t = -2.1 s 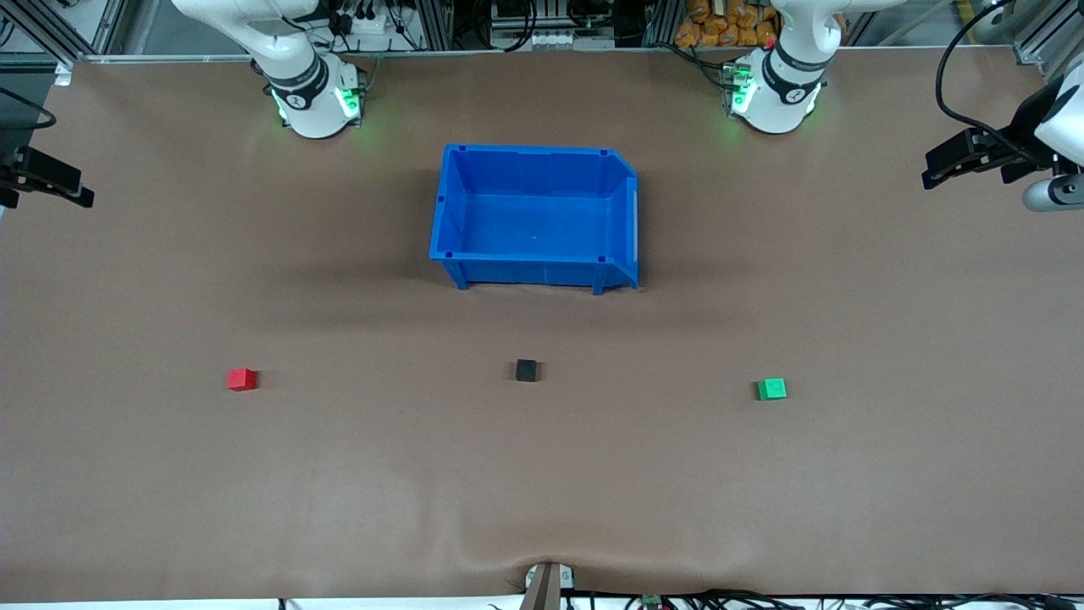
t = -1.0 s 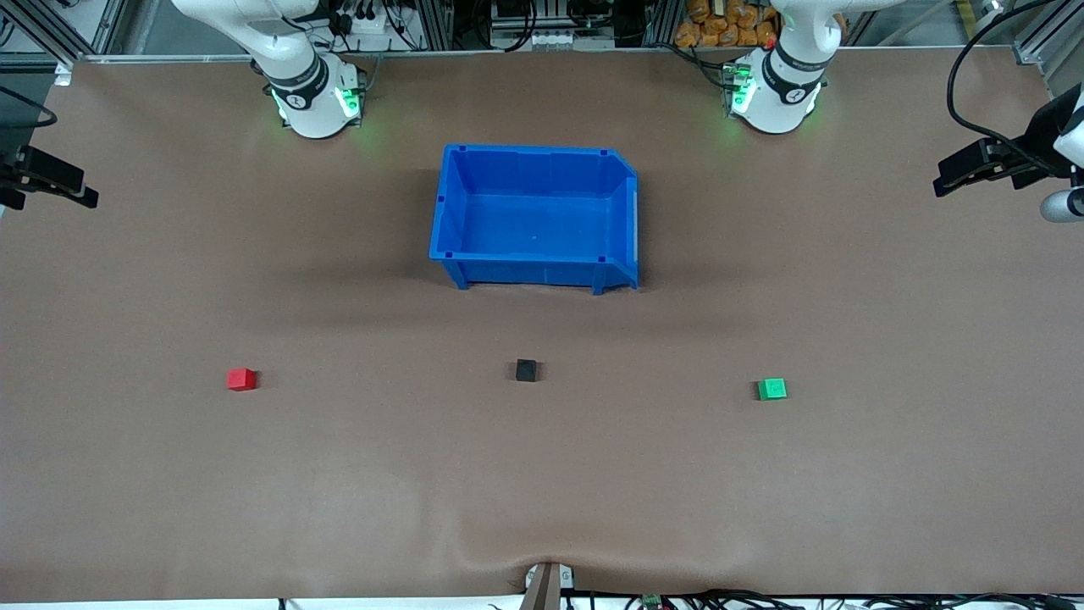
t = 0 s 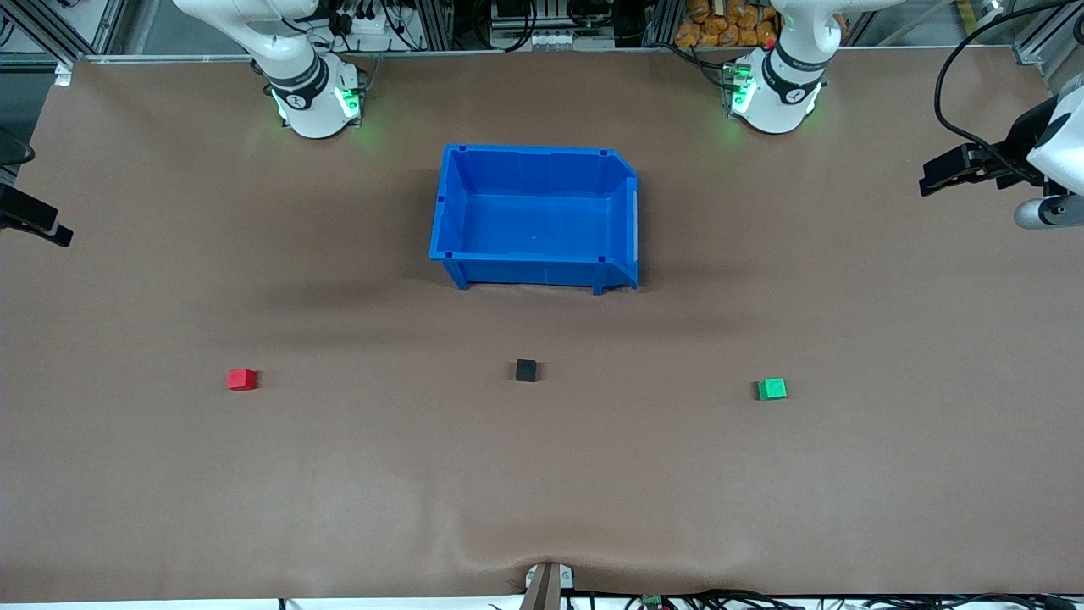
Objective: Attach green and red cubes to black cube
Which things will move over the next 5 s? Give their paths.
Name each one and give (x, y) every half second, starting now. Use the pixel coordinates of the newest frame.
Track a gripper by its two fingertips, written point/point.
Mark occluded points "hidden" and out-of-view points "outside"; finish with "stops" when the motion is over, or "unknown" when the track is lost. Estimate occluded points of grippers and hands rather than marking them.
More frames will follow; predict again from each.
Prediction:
robot's left gripper: (928, 194)/(1001, 187) (911, 216)/(979, 210) (871, 258)/(931, 254) (843, 308)/(898, 304) (826, 346)/(877, 343) (795, 376)/(844, 376) (785, 387)/(832, 387) (773, 399)/(819, 399) (769, 404)/(811, 405) (762, 407)/(800, 406) (758, 405)/(795, 404)
robot's right gripper: outside/(67, 240) outside/(52, 235) (85, 255)/(145, 251) (198, 299)/(247, 293) (188, 344)/(225, 320) (191, 376)/(223, 339) (215, 389)/(245, 353) (214, 379)/(254, 362) (222, 378)/(265, 368) (215, 383)/(258, 374) (228, 382)/(249, 377)

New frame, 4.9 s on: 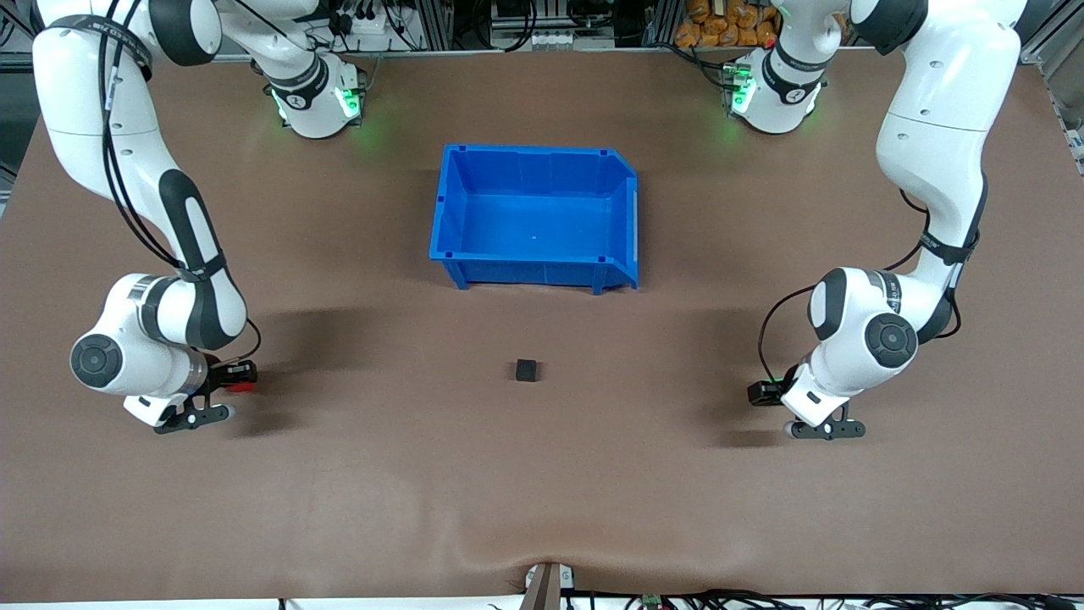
red cube: (241, 383) (229, 393) (220, 412) hidden hidden hidden hidden hidden hidden hidden (506, 368)
green cube: (772, 390) (772, 390) (772, 390) (757, 385) (740, 383) (720, 384) (704, 384) (692, 382) (696, 384) (688, 386) (667, 386)
robot's left gripper: (757, 405)/(795, 404) (764, 405)/(786, 405) (768, 407)/(786, 407) (765, 402)/(783, 398) (737, 400)/(753, 391) (725, 401)/(741, 391) (700, 398)/(715, 386) (695, 397)/(709, 385) (700, 400)/(713, 387) (703, 404)/(715, 389) (689, 405)/(696, 388)
robot's right gripper: (226, 383)/(251, 377) (217, 396)/(234, 386) (210, 420)/(223, 402) (294, 418)/(300, 398) (405, 389)/(407, 369) (473, 372)/(476, 353) (485, 375)/(490, 357) (497, 378)/(501, 360) (504, 379)/(507, 360) (504, 395)/(512, 352) (461, 398)/(477, 351)

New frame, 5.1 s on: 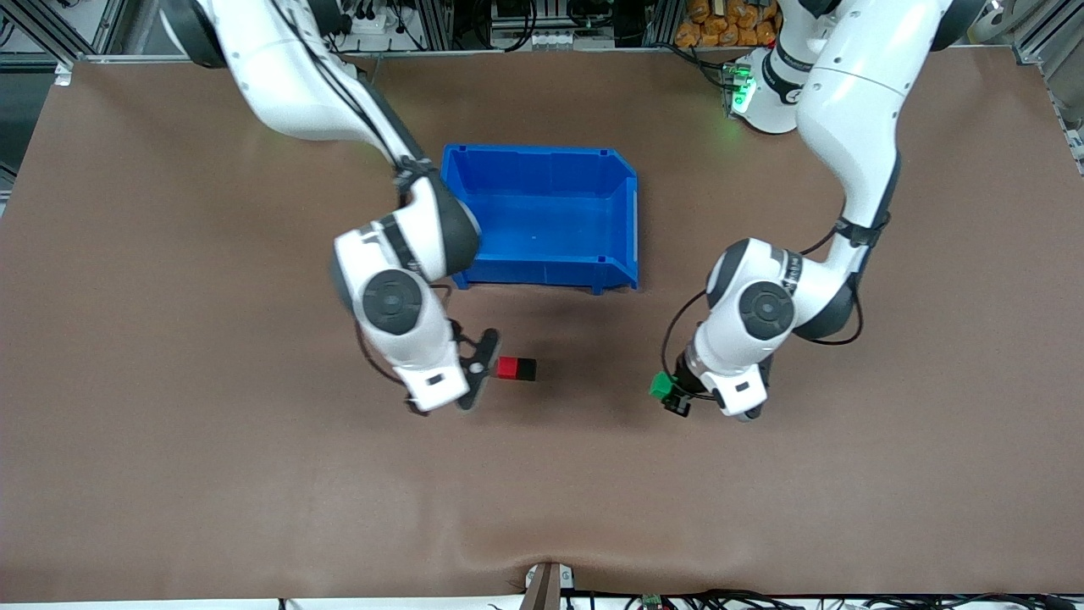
green cube: (661, 386) (615, 388) (582, 383) (564, 375) (552, 369) (549, 369) (547, 368) (544, 360) stops
robot's left gripper: (672, 401)/(677, 383) (624, 403)/(627, 384) (592, 394)/(594, 376) (573, 383)/(573, 365) (560, 375)/(561, 357) (558, 373)/(559, 355) (556, 372)/(557, 354) (552, 366)/(554, 347) (558, 373)/(561, 330) (601, 382)/(608, 334) (666, 395)/(684, 344)
robot's right gripper: (431, 400)/(451, 353) (317, 404)/(353, 357) (211, 373)/(262, 338) (68, 311)/(128, 287) (61, 230)/(123, 224) (47, 211)/(112, 210) stops

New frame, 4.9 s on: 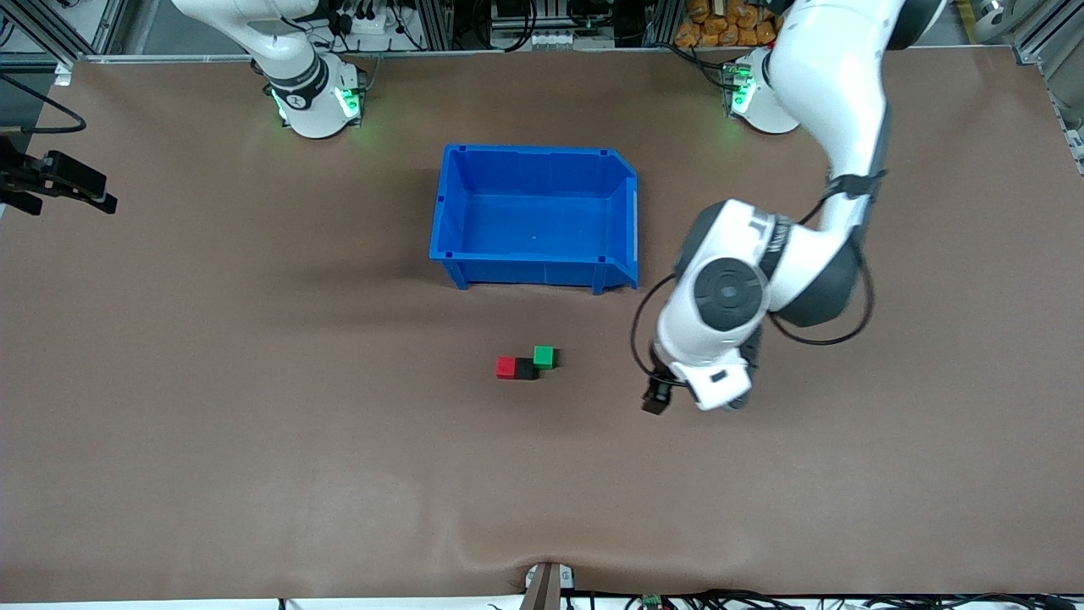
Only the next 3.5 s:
robot's left gripper: (654, 394)/(669, 343) (747, 368)/(779, 319) (842, 329)/(886, 286) (908, 269)/(966, 239) (898, 216)/(961, 194) (890, 188)/(957, 170) (897, 194)/(967, 185) (906, 199)/(979, 191)

